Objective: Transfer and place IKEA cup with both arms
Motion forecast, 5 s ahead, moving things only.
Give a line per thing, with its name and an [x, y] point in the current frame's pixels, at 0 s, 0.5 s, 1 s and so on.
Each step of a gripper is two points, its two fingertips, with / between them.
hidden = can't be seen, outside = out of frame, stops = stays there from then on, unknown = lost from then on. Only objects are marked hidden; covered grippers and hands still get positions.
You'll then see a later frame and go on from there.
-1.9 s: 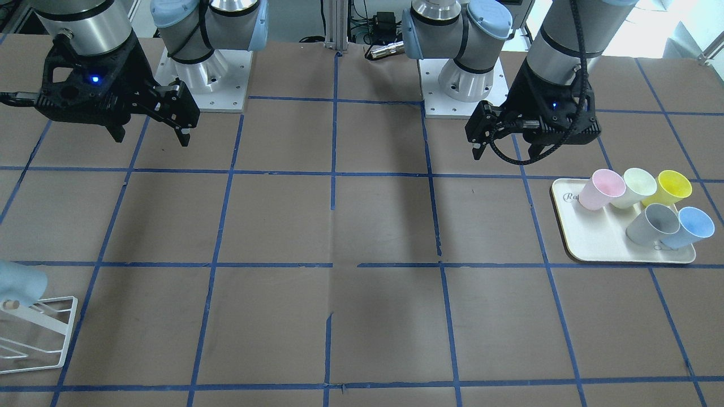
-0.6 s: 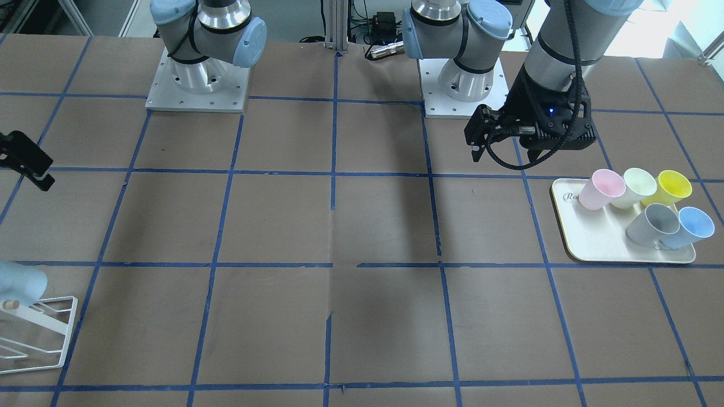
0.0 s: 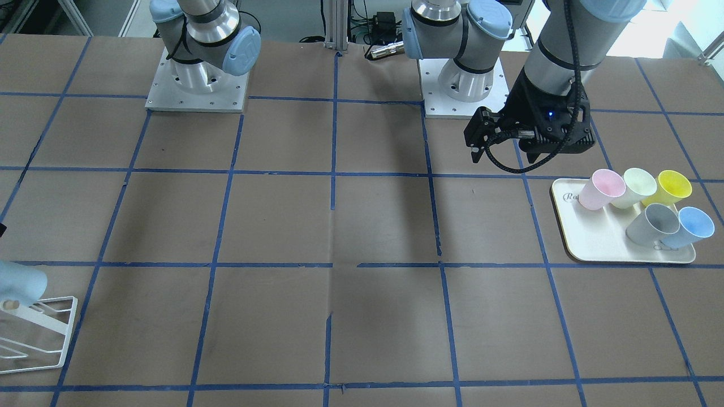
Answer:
robot's left gripper: [526, 160]/[476, 159] [529, 160]/[479, 159] [531, 159]/[480, 159] [529, 160]/[479, 160] [530, 160]/[480, 160] [528, 159]/[479, 159] [529, 162]/[479, 162] [520, 165]/[471, 163] [481, 168]/[436, 158] [441, 163]/[401, 146] [407, 159]/[380, 139]
robot's right gripper: [1, 231]/outside [5, 246]/outside [3, 258]/outside [7, 262]/outside [13, 261]/outside [16, 262]/outside [20, 264]/outside [22, 267]/outside [23, 273]/outside [21, 273]/outside [15, 275]/outside

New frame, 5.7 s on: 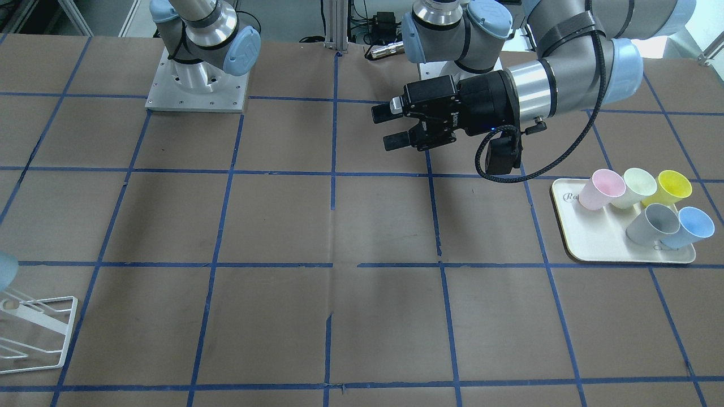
light blue cup: [0, 268] [20, 247] [40, 225] [130, 202] [240, 179] [284, 157] [315, 136] [332, 123] [326, 119] [327, 118] [333, 118]
robot's left gripper: [383, 144]/[372, 118] [370, 134]/[358, 102] [356, 122]/[348, 81] [354, 125]/[348, 85] [356, 131]/[352, 91] [357, 143]/[355, 105] [352, 134]/[354, 92] [341, 128]/[344, 86] [318, 109]/[320, 68] [313, 98]/[313, 71] [323, 102]/[324, 85]
robot's right gripper: outside outside [1, 201]/outside [169, 172]/[135, 205] [241, 151]/[219, 192] [296, 106]/[279, 150] [314, 104]/[300, 147] [323, 95]/[309, 140] [325, 93]/[311, 141] [322, 85]/[304, 148] [317, 92]/[298, 153]

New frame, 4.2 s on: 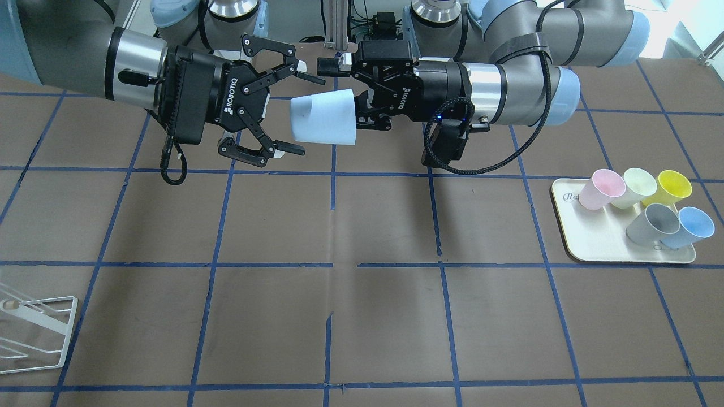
light blue cup: [324, 118] [329, 118] [339, 120] [343, 120] [377, 143] [425, 178] [479, 199] [540, 205] [602, 211] [615, 223] [624, 235]
robot's left gripper: [317, 106]/[318, 66] [312, 95]/[312, 76] [329, 105]/[330, 88] [336, 106]/[338, 94] [352, 124]/[352, 123] [402, 173]/[401, 173] [471, 195]/[470, 195] [557, 190]/[556, 190] [597, 201]/[595, 200] [610, 224]/[608, 223] [612, 228]/[611, 228]
robot's right gripper: [323, 86]/[306, 146] [322, 86]/[304, 149] [313, 96]/[294, 156] [269, 122]/[244, 175] [210, 137]/[174, 179] [146, 148]/[90, 171] [178, 144]/[118, 146] [187, 145]/[129, 140] [186, 153]/[127, 148] stops

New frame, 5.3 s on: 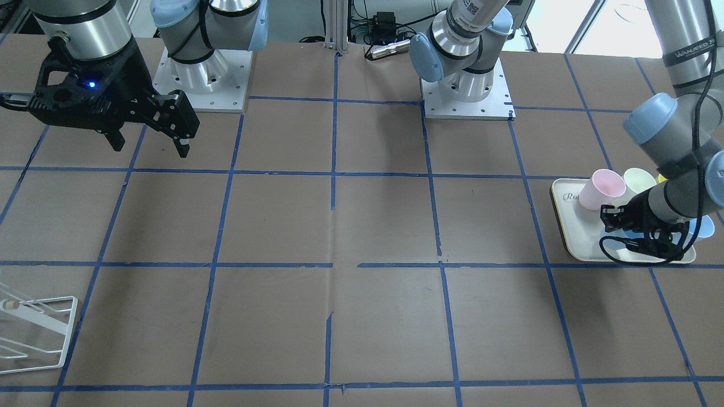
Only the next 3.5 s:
robot's left gripper: [609, 228]/[607, 227] [603, 226]/[601, 225] [629, 222]/[596, 212] [653, 210]/[608, 203] [605, 189]/[552, 186] [511, 160]/[460, 157] [500, 133]/[449, 130] [505, 131]/[455, 127]

